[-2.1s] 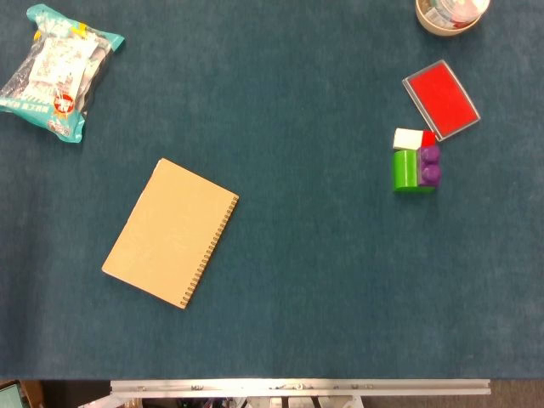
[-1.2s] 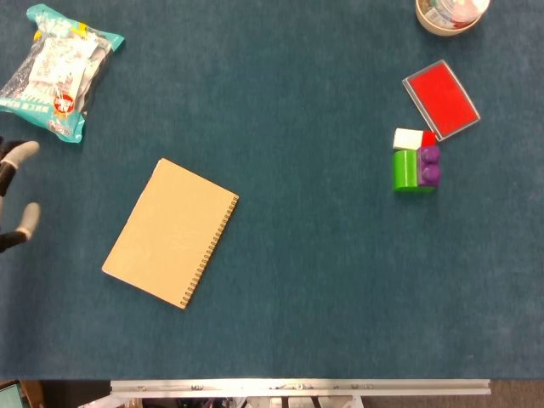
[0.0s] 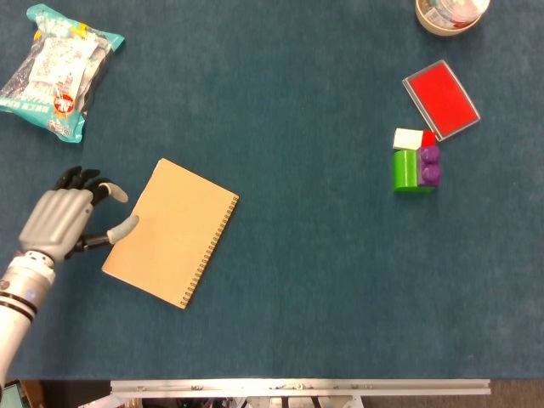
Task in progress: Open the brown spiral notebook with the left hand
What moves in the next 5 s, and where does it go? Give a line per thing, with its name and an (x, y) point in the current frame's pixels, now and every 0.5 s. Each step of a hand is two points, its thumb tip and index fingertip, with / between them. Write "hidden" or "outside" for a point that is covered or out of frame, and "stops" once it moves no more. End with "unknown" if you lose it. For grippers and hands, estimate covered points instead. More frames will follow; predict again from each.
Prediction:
brown spiral notebook: (170, 233) (170, 233) (170, 233) (170, 233) (170, 233) (161, 229) (146, 224) (142, 220) stops
five-fingered robot hand: (138, 218)/(127, 201) (182, 236)/(178, 200) (228, 256)/(232, 214) (248, 262)/(251, 220) (246, 261)/(245, 222) (227, 242)/(220, 205) (202, 215)/(190, 178) (170, 204)/(160, 163) (85, 215)/(121, 169) (89, 228)/(128, 185) (97, 230)/(137, 193)

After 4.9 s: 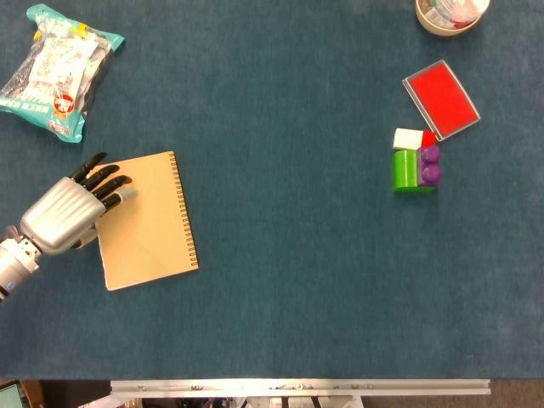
brown spiral notebook: (142, 220) (142, 220) (146, 220) (158, 218) (182, 211) (204, 203) (208, 201) (213, 202) (201, 206) (167, 211) (140, 216)
five-fingered robot hand: (97, 230)/(137, 193) (99, 230)/(139, 195) (98, 235)/(138, 196) (115, 236)/(153, 196) (142, 228)/(172, 182) (174, 215)/(200, 172) (206, 211)/(228, 191) (210, 218)/(226, 206) (183, 224)/(190, 221) (142, 226)/(146, 225) (134, 222)/(138, 223)

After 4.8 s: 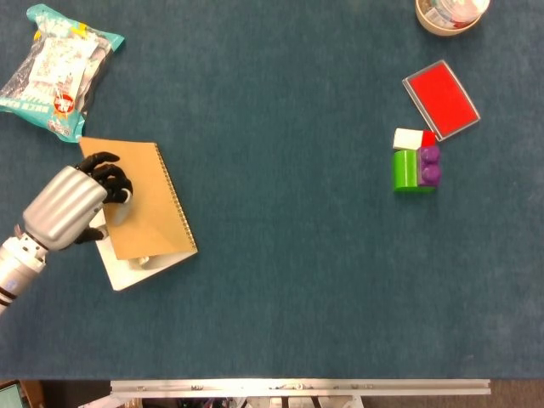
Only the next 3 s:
brown spiral notebook: (138, 213) (144, 221) (170, 222) (184, 220) (191, 221) (196, 222) (196, 222)
five-fingered robot hand: (113, 225)/(116, 224) (165, 217)/(172, 221) (230, 238)/(258, 229) (272, 273)/(324, 245) (241, 254)/(287, 214) (186, 232)/(219, 177) (65, 199)/(66, 132)

